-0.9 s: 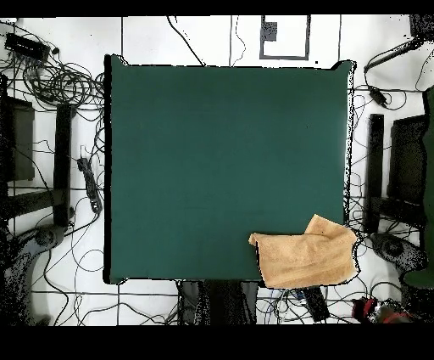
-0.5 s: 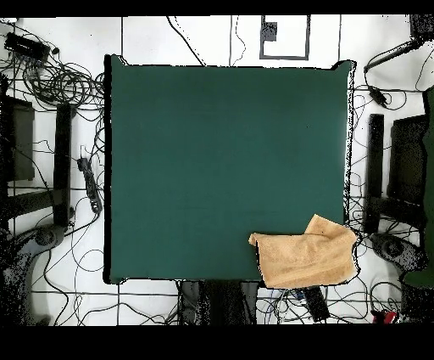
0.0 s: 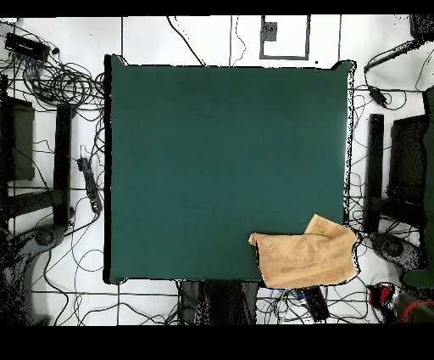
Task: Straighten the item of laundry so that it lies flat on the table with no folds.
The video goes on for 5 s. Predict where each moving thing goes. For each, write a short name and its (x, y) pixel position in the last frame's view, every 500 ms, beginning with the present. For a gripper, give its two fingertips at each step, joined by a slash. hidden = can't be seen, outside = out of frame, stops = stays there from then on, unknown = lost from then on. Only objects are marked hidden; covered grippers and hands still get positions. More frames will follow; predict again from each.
gripper: (377, 285)/(391, 292) (356, 255)/(370, 260) (342, 237)/(355, 241) (325, 232)/(338, 235) (307, 223)/(319, 225) (300, 221)/(312, 224) (301, 222)/(313, 224) (310, 223)/(310, 223) stops

